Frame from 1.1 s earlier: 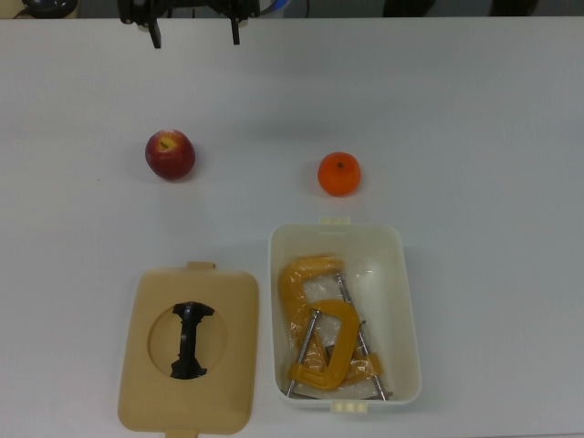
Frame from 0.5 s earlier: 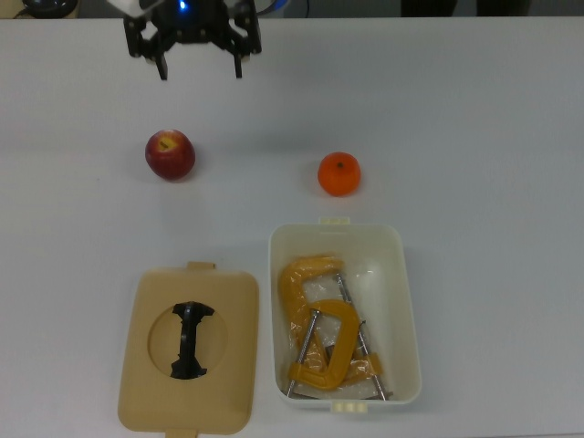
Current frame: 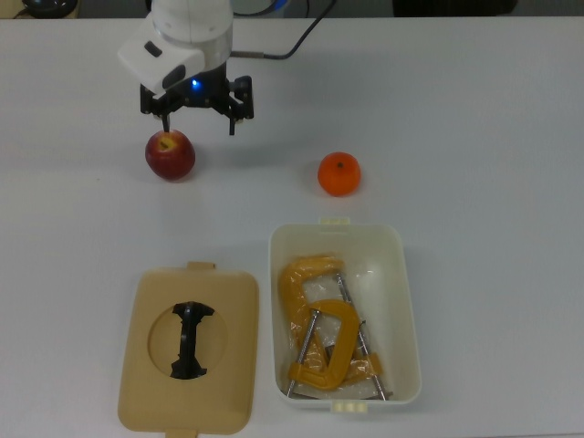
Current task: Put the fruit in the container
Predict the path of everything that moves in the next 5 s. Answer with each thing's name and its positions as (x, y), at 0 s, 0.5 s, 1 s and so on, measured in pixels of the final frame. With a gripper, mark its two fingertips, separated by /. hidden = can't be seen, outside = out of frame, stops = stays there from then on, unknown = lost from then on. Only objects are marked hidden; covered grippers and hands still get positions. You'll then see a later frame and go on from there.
red apple: (170, 155) (170, 155) (162, 154) (159, 160) (217, 172) (294, 217) (306, 270) (306, 277) stops
gripper: (170, 129)/(229, 132) (134, 143)/(189, 150) (137, 152)/(188, 160) (135, 157)/(184, 169) (181, 155)/(237, 173) (284, 212)/(336, 237) (286, 225)/(342, 253) (289, 161)/(345, 170) (321, 155)/(370, 161) (319, 171)/(365, 178) (322, 181)/(361, 189)

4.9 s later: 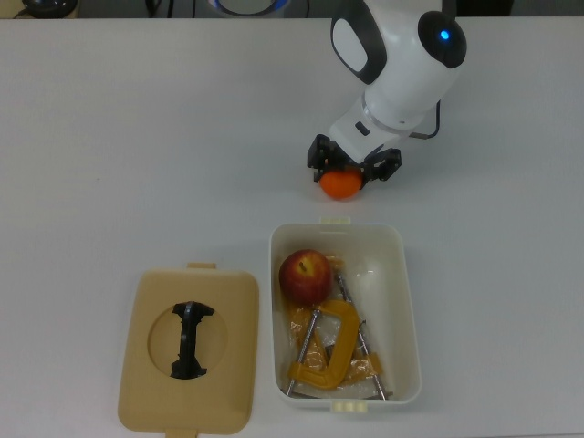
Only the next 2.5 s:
orange: (341, 178) (339, 193) (312, 234) (299, 313) (311, 350) (311, 350)
gripper: (319, 179)/(358, 186) (315, 195)/(362, 206) (277, 208)/(327, 226) (290, 230)/(344, 260) (262, 138)/(326, 147) (189, 68)/(257, 72)

